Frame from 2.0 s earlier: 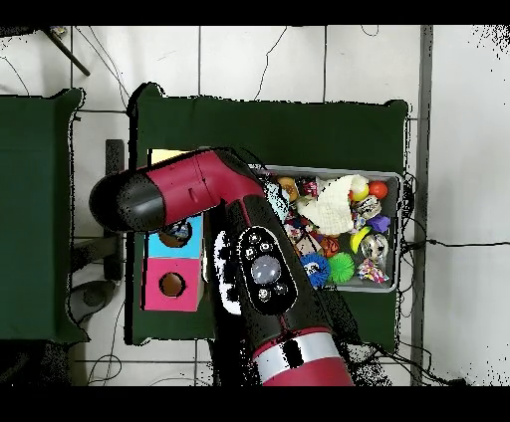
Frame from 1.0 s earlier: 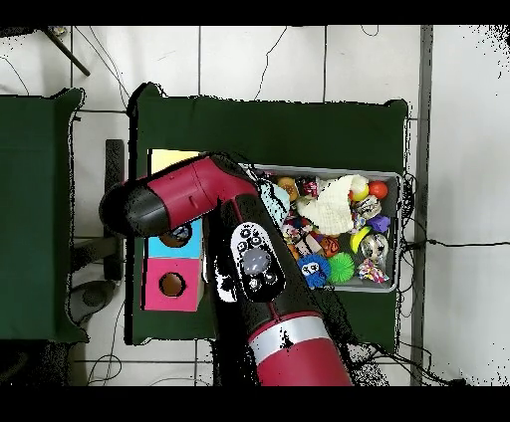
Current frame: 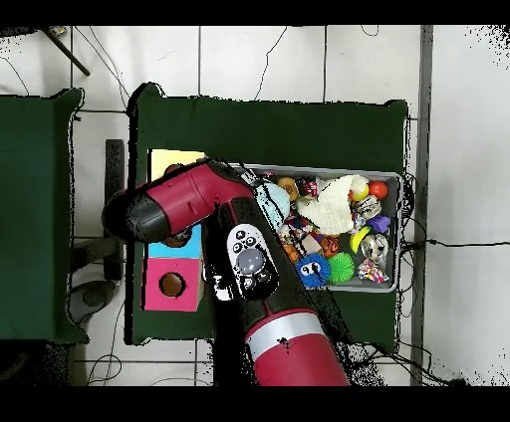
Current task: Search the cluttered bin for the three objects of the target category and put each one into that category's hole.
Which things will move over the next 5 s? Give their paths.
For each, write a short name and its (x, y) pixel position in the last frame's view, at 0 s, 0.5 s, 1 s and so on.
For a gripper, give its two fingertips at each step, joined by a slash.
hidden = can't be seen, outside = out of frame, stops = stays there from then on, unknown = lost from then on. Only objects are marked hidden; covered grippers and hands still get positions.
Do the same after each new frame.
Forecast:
gripper: (173, 188)/(190, 188) (173, 198)/(189, 198) (173, 198)/(189, 198) (173, 198)/(190, 199) (174, 205)/(190, 205) (174, 207)/(190, 207) (174, 208)/(191, 208) (174, 208)/(191, 208) (176, 209)/(193, 209) (204, 216)/(221, 218) (225, 219)/(242, 221)

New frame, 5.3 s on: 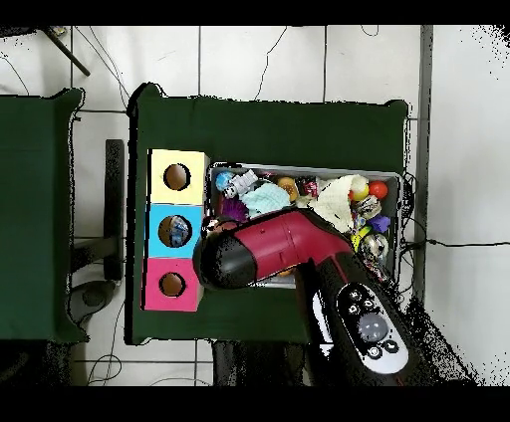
gripper: (225, 220)/(242, 222) (224, 226)/(241, 228) (224, 240)/(241, 241) (225, 254)/(241, 255) (224, 255)/(241, 256) (219, 254)/(235, 254) (232, 260)/(247, 261) (241, 269)/(256, 270) (242, 268)/(257, 270) (248, 273)/(263, 274) (254, 274)/(269, 276)

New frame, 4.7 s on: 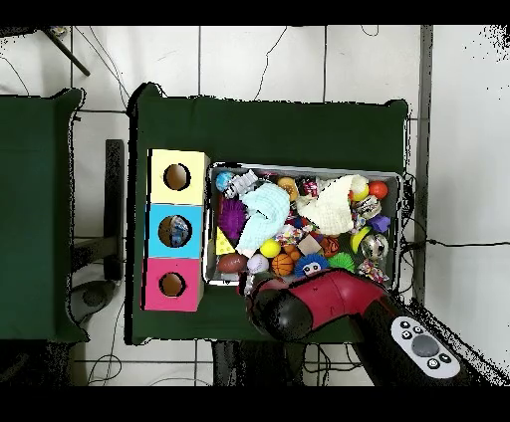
gripper: (249, 274)/(264, 276) (256, 274)/(270, 276) (262, 276)/(277, 278) (277, 281)/(292, 283) (290, 284)/(304, 286) (297, 283)/(312, 283) (299, 274)/(314, 273) (303, 257)/(317, 255) (309, 243)/(324, 241) (311, 233)/(326, 231) (313, 221)/(328, 219)

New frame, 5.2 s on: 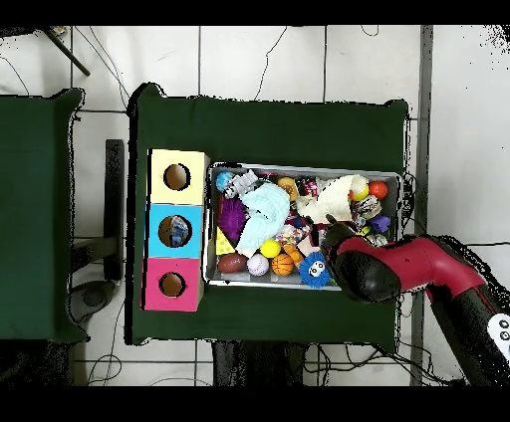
gripper: (314, 217)/(329, 215) (317, 209)/(332, 207) (321, 199)/(337, 196) (331, 190)/(347, 188) (335, 187)/(351, 185) (336, 190)/(352, 188) (337, 192)/(353, 191) (334, 194)/(349, 192) (341, 193)/(341, 193) (341, 193)/(341, 193) (342, 198)/(342, 198)

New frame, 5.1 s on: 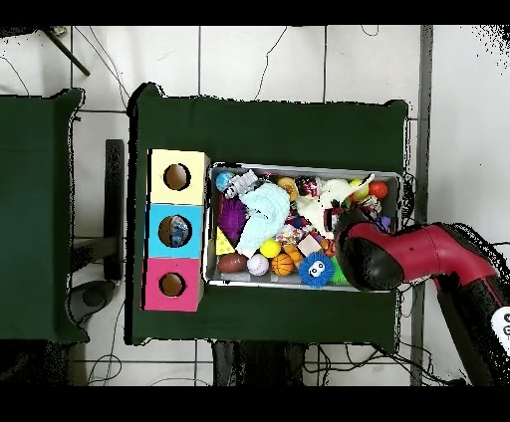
cream cloth: (327, 205) (325, 206) (323, 208) (319, 213) (314, 223) (305, 234) (289, 248) (278, 262) (273, 273) (270, 279) (270, 279)
green and red toy: (343, 200) hidden (343, 200) (343, 199) (342, 199) (340, 198) (338, 197) (337, 195) (334, 191) (331, 185) (331, 185)
gripper: (341, 201)/(341, 201) (334, 213)/(334, 213) (325, 227)/(325, 227) (320, 237)/(320, 237) (317, 248)/(317, 248) (292, 265)/(292, 265) (264, 285)/(264, 285) (257, 301)/(257, 301) (252, 312)/(252, 312) stops

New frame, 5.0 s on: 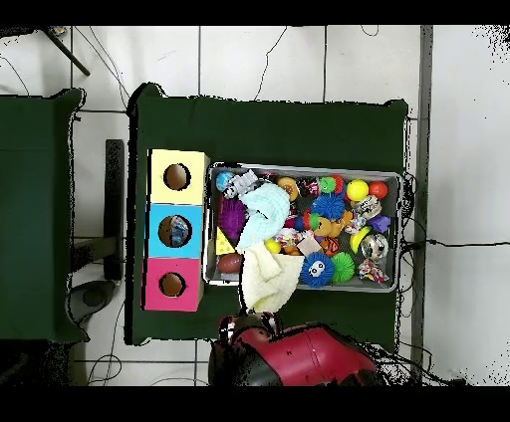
cream cloth: (270, 279) (268, 279) (269, 281) (275, 279) (279, 280) (283, 280) (285, 280) (289, 280) (295, 281) (299, 281) (301, 279)
gripper: (250, 309)/(250, 309) (249, 312)/(249, 312) (256, 315)/(256, 315) (282, 311)/(282, 311) (292, 311)/(292, 311) (296, 310)/(296, 310) (301, 310)/(301, 310) (306, 310)/(306, 310) (317, 312)/(317, 312) (325, 306)/(325, 306) (332, 301)/(332, 301)

